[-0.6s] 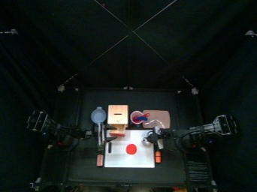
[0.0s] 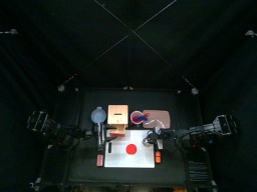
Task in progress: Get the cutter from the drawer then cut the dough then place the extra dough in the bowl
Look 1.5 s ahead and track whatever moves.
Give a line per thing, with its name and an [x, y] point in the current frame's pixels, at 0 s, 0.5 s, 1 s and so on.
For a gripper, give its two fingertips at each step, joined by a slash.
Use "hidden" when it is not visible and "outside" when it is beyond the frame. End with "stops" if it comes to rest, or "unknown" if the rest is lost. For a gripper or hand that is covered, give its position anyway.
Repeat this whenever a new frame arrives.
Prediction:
left gripper: [118, 137]/[117, 128] [118, 133]/[117, 125] [122, 115]/[119, 109] [121, 107]/[119, 100]
right gripper: [145, 139]/[146, 142] [143, 139]/[144, 142] [137, 140]/[137, 143] [131, 144]/[132, 147]

